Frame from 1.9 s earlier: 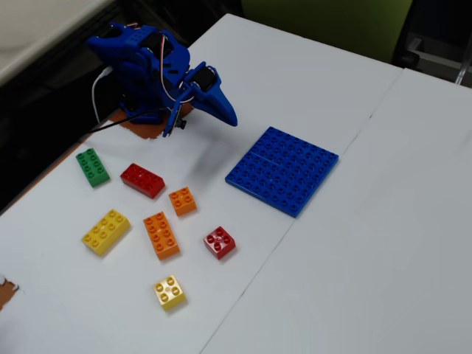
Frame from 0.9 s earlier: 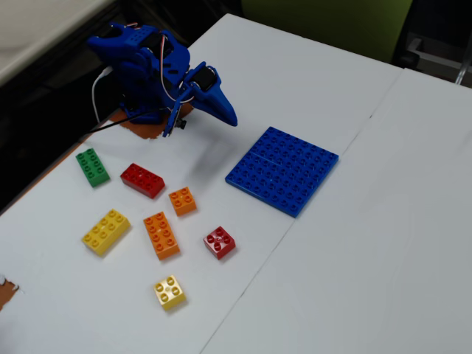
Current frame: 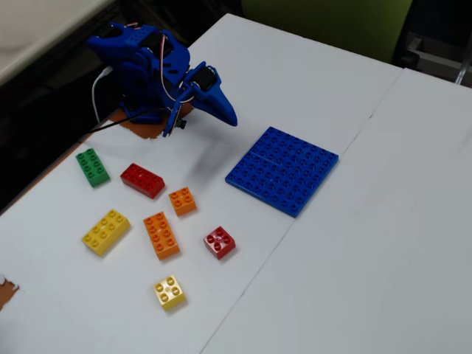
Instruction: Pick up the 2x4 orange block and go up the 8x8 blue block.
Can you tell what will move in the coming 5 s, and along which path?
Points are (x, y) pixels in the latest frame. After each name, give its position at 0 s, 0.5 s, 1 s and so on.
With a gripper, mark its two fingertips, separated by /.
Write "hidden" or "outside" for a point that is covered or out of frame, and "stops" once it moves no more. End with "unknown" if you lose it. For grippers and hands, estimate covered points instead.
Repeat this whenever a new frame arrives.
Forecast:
gripper: (234, 133)/(234, 133) (234, 133)/(234, 133) (224, 133)/(224, 133) (205, 118)/(205, 118) (168, 134)/(168, 134) (144, 180)/(145, 180) (133, 202)/(136, 201) (135, 219)/(151, 214) (149, 233)/(174, 223) (150, 234)/(176, 224) (148, 241)/(173, 231)

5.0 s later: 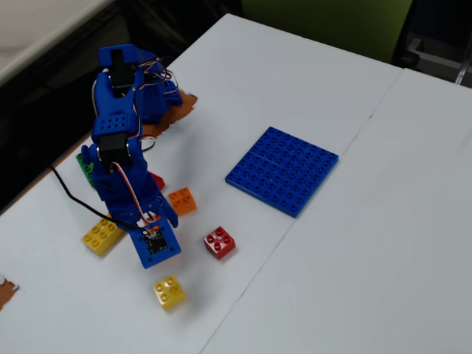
orange 2x4 block: (162, 235) (162, 235) (158, 235) (165, 221) (186, 189) (212, 163) (246, 149) (269, 141) (275, 143) (277, 141) (276, 139)
gripper: (148, 241)/(173, 231) (146, 243)/(171, 233) (146, 244)/(164, 237) (137, 231)/(155, 224) (156, 197)/(174, 189) (207, 169)/(223, 159) (246, 148)/(259, 137) (265, 150)/(277, 139) (269, 151)/(281, 140) (270, 148)/(281, 137) (270, 146)/(281, 135)

